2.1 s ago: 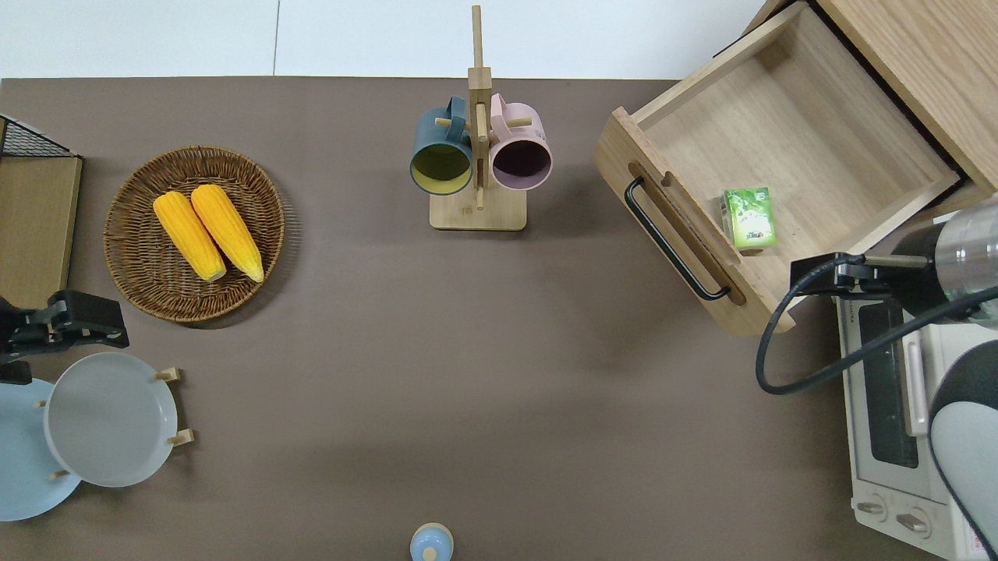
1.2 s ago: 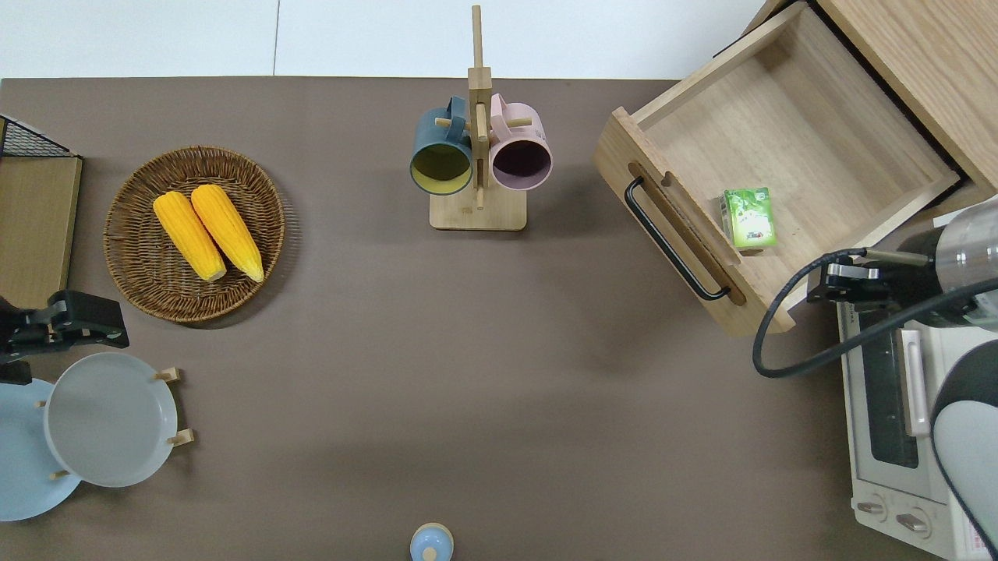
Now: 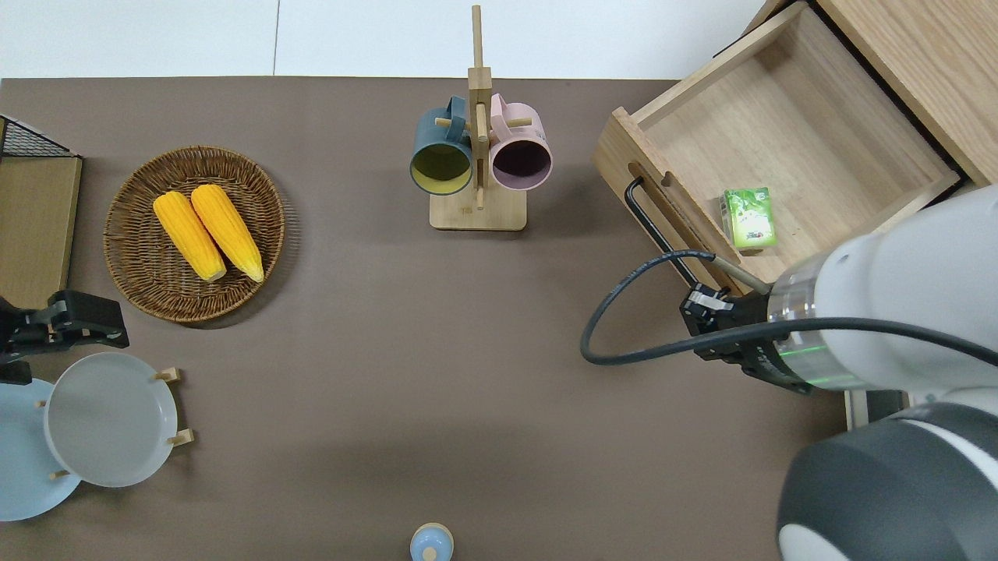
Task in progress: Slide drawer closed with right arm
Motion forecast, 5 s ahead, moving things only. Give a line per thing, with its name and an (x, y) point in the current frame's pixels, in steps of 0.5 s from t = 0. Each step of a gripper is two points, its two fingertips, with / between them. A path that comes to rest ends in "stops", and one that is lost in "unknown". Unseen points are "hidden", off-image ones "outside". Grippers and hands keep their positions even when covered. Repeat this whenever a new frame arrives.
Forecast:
wooden drawer with black handle: (775, 168) (775, 168) (775, 168) (775, 168) (775, 168) (776, 167) (794, 154) (813, 141) (834, 126) (860, 109) (892, 87)
small green carton: (750, 218) (750, 218) (750, 218) (750, 218) (750, 218) (751, 217) (768, 205) (785, 193) (806, 178) (832, 161) (862, 139)
right gripper: (696, 310)/(702, 343) (652, 319)/(659, 355) (636, 315)/(647, 346) (645, 299)/(657, 325) (654, 283)/(667, 305) (664, 266)/(678, 283) (686, 242)/(700, 258) (708, 217)/(722, 233) (731, 196)/(745, 212) (759, 174)/(773, 190) (794, 150)/(808, 165)

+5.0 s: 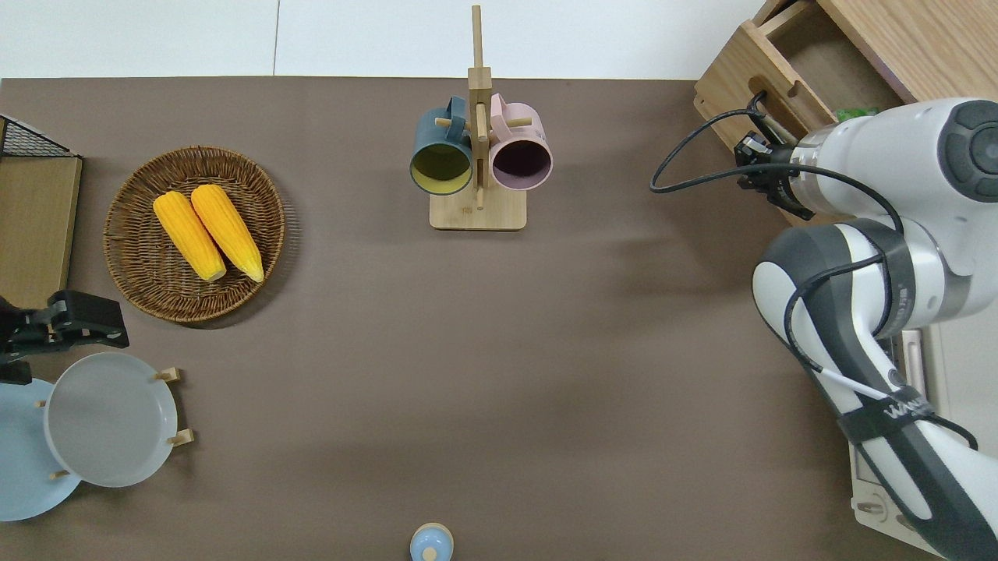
wooden drawer with black handle: (892, 87) (920, 68) (939, 55) stops
small green carton: (862, 139) (889, 122) hidden hidden hidden hidden hidden hidden hidden hidden hidden
right gripper: (794, 150)/(808, 165) (827, 130)/(841, 146) (851, 115)/(865, 131) (852, 116)/(866, 132) (853, 117)/(867, 132) (844, 127)/(857, 144) (819, 162)/(829, 181) (791, 207)/(797, 229) (785, 258)/(788, 278) (786, 288)/(788, 308) (798, 284)/(799, 305)

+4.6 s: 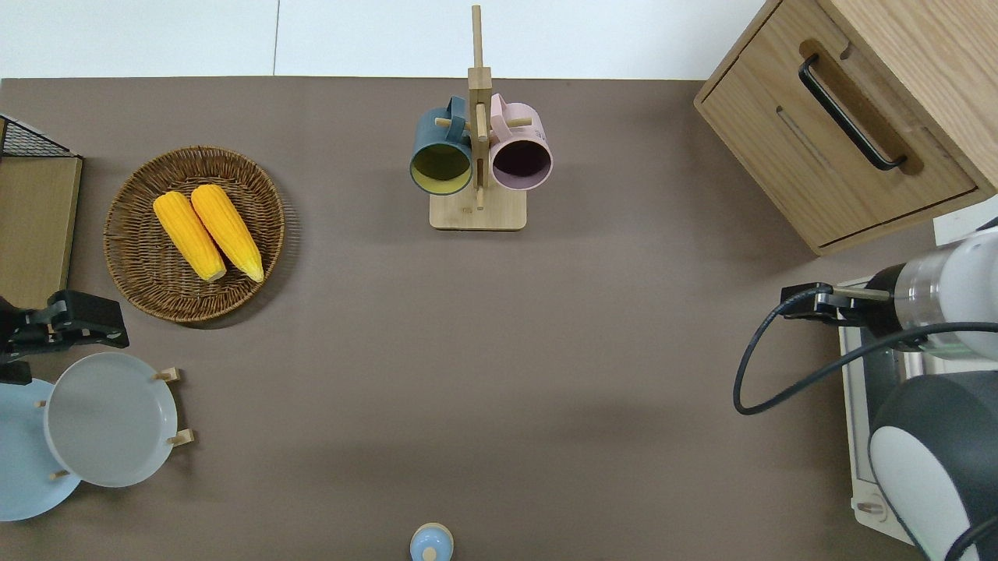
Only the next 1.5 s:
right gripper: (786, 293)/(788, 313) (801, 282)/(802, 303) (816, 271)/(816, 292) (828, 262)/(828, 284)

